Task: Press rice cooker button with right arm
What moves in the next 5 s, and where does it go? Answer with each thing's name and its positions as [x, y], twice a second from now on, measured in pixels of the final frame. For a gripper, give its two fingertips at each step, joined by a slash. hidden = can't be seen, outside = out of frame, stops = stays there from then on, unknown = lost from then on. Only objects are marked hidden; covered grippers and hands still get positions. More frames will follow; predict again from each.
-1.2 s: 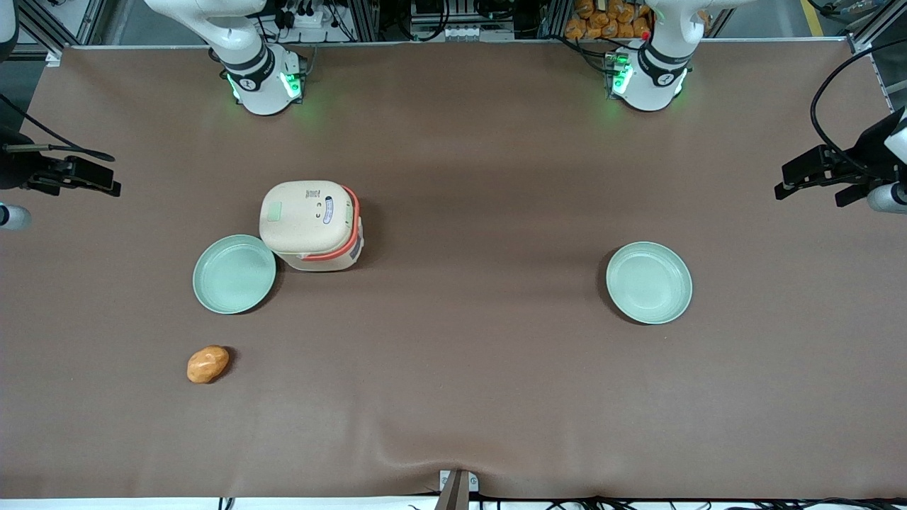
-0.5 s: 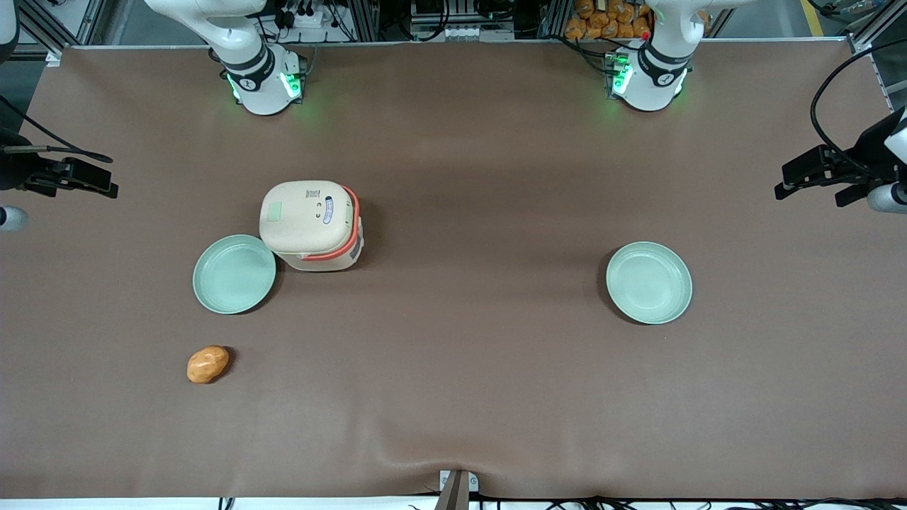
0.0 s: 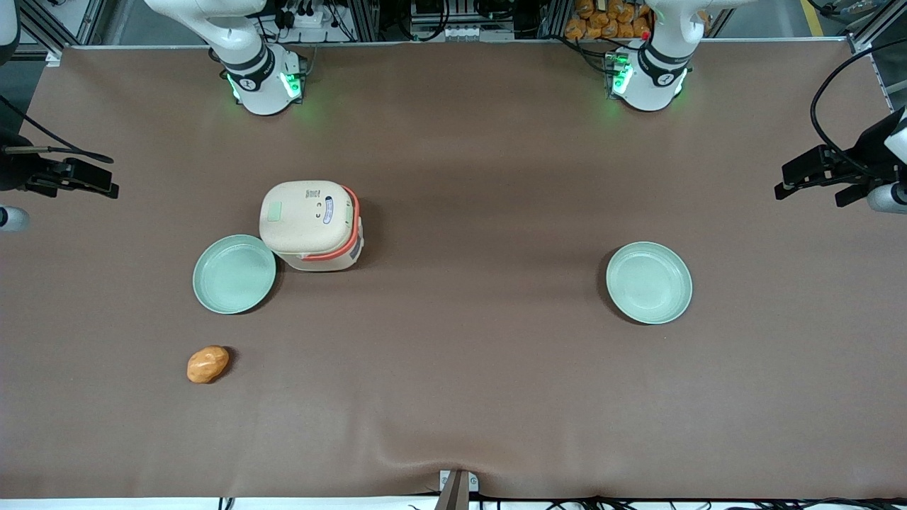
gripper: [61, 192]/[116, 193] [76, 193]/[131, 193] [156, 206]/[195, 201] [239, 198]/[240, 197] [259, 204]/[260, 204] [267, 208]/[267, 208] [273, 206]/[273, 206] [274, 206]/[274, 206] [276, 208]/[276, 208] [269, 214]/[273, 214] [241, 218]/[267, 211]

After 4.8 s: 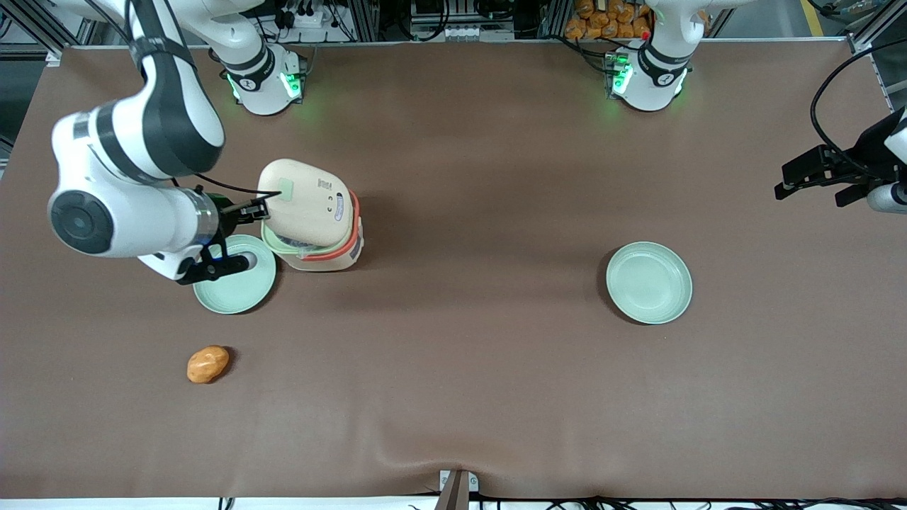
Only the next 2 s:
cream rice cooker lid: [305, 203] [327, 194] stops
gripper: [250, 217]/[267, 212] [221, 218]/[266, 205] [140, 210]/[195, 200] [73, 183]/[130, 180] [56, 179]/[112, 177]

